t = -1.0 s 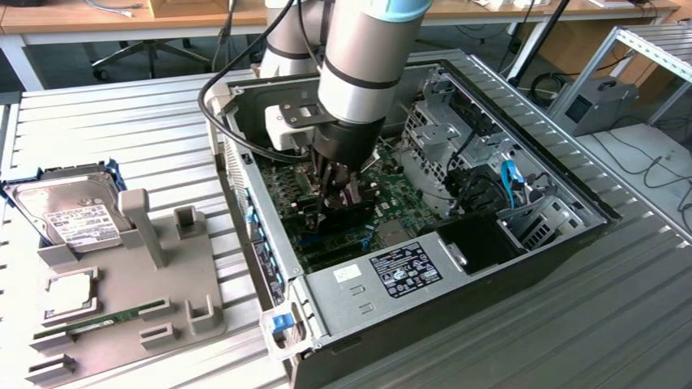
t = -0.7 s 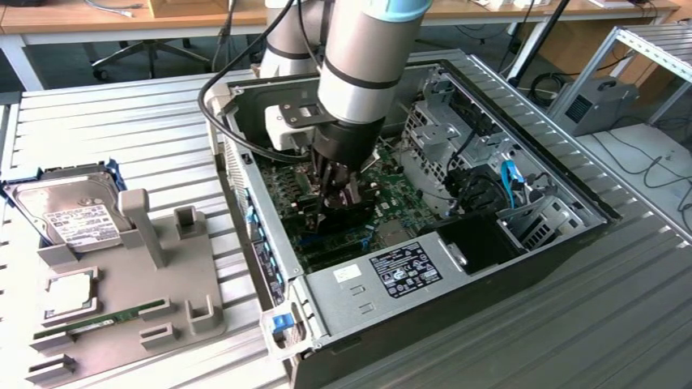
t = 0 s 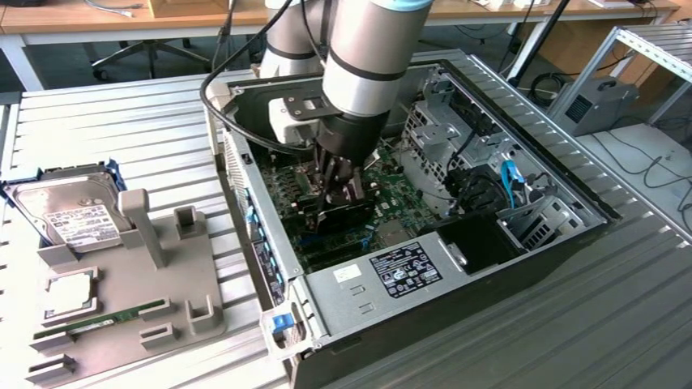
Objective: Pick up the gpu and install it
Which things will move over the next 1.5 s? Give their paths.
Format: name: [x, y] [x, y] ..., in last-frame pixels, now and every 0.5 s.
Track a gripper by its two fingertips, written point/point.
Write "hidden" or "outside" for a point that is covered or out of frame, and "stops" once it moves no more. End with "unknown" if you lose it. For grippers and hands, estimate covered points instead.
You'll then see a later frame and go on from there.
gripper: [326, 206]/[326, 207] [332, 204]/[332, 205] [339, 202]/[339, 203] [343, 200]/[343, 200]

